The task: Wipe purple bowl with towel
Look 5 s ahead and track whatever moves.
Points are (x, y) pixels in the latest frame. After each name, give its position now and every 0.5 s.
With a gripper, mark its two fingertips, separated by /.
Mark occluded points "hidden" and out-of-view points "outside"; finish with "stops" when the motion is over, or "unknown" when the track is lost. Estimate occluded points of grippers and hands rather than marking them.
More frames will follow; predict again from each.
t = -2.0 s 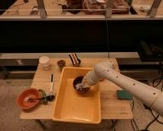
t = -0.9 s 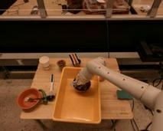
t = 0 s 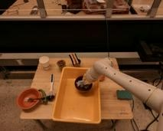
dark purple bowl: (83, 84) (83, 85) (81, 84) (81, 85) (82, 85) (82, 85) (79, 87) (81, 86) (82, 86) (80, 86) (79, 86)
small gray-blue towel: (81, 84) (77, 82) (77, 88) (76, 87) (75, 86) (74, 85) (75, 91) (78, 88) (77, 84) (75, 87) (79, 89)
robot's right gripper: (83, 82)/(83, 81) (76, 82)/(76, 81) (78, 87)/(78, 86) (84, 84)/(84, 83) (80, 81)/(80, 80) (75, 83)/(75, 83) (76, 90)/(75, 89) (80, 86)/(80, 85) (77, 82)/(77, 81) (74, 85)/(73, 84) (79, 88)/(78, 87)

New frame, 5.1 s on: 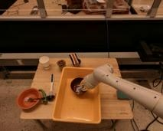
dark purple bowl: (79, 86) (83, 85) (78, 84) (77, 85) (81, 85) (82, 83) (80, 83) (81, 82) (81, 82) (80, 82) (79, 82)
small gray-blue towel: (79, 89) (79, 83) (73, 84) (76, 89) (78, 85) (76, 81) (76, 85) (79, 85) (78, 82) (74, 81) (75, 84)
robot's right gripper: (81, 87)/(80, 87) (80, 81)/(80, 80) (71, 84)/(71, 83) (76, 89)/(76, 88) (80, 82)/(79, 81) (75, 80)/(74, 80) (75, 83)/(75, 82) (81, 83)/(80, 82) (79, 79)/(78, 78) (73, 78)/(72, 77) (75, 84)/(75, 83)

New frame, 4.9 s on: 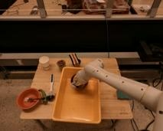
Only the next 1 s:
dark purple bowl: (79, 82) (79, 82) (83, 81)
small gray-blue towel: (75, 84) (79, 86) (79, 81)
robot's right gripper: (74, 82)/(74, 81) (80, 83)/(79, 82) (79, 78)/(79, 77)

